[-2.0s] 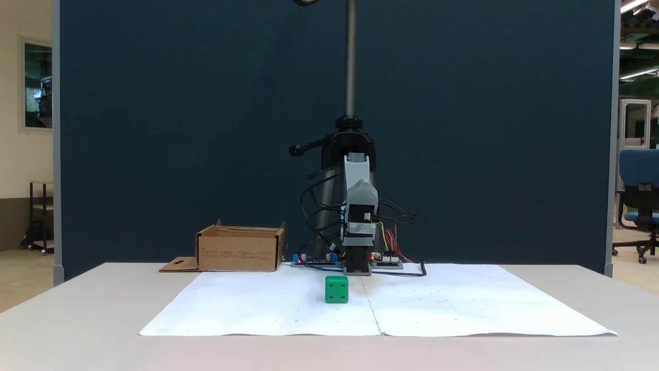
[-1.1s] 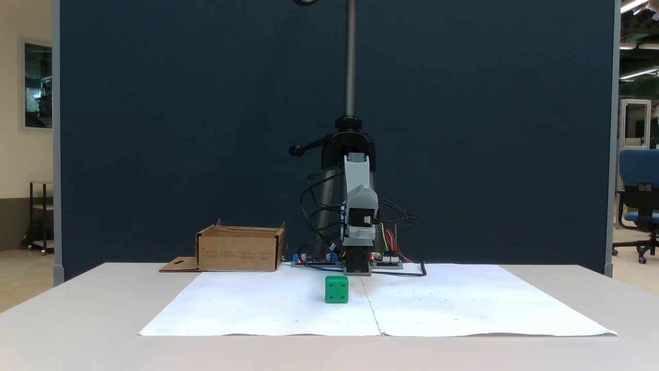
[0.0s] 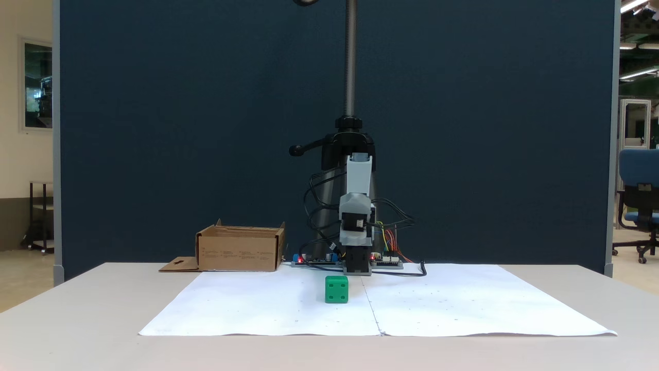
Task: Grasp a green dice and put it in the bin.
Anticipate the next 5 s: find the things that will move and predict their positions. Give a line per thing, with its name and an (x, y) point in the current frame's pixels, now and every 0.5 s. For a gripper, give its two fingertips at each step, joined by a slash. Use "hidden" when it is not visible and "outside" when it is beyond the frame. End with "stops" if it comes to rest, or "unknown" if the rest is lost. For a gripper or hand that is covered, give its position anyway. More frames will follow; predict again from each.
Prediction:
gripper: (357, 184)/(355, 216) (351, 207)/(351, 235) (361, 221)/(360, 237) (353, 249)/(352, 256) (343, 270)/(340, 272) (343, 278)/(340, 278) (342, 284)/(340, 282) (339, 285)/(340, 284) (339, 296)/(340, 292) (339, 308)/(340, 302) (337, 312)/(338, 306)

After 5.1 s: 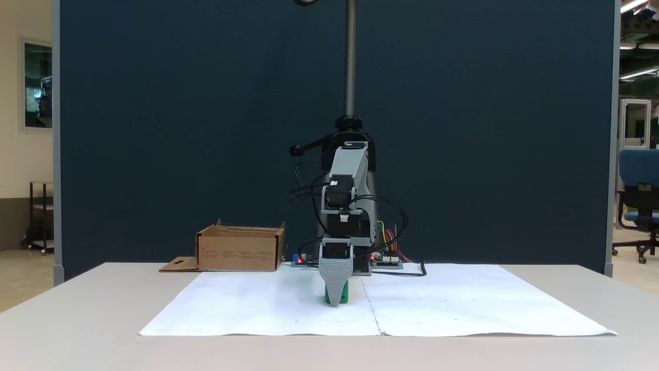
green dice: (337, 290) (336, 290) (293, 246) (240, 197) (232, 192) hidden hidden hidden hidden hidden hidden
gripper: (337, 312)/(338, 306) (333, 311)/(334, 308) (280, 246)/(288, 254) (205, 183)/(216, 194) (219, 188)/(227, 197) (219, 216)/(229, 223) (214, 219)/(234, 231) (191, 185)/(206, 205) (219, 111)/(227, 142) (342, 167)/(351, 202) (365, 206)/(366, 239)

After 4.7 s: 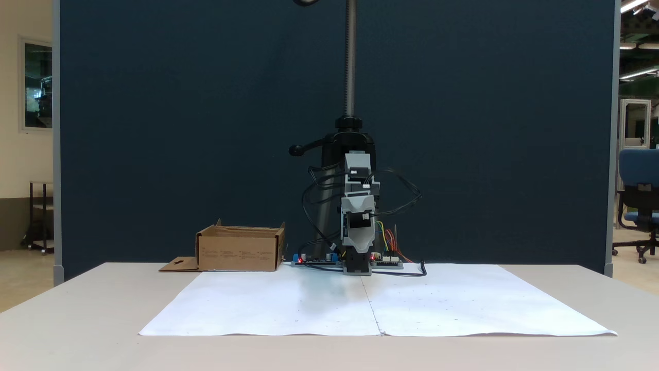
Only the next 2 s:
gripper: (364, 199)/(367, 231) (365, 207)/(366, 240) (365, 186)/(366, 220) (365, 167)/(366, 199) (367, 167)/(369, 199)

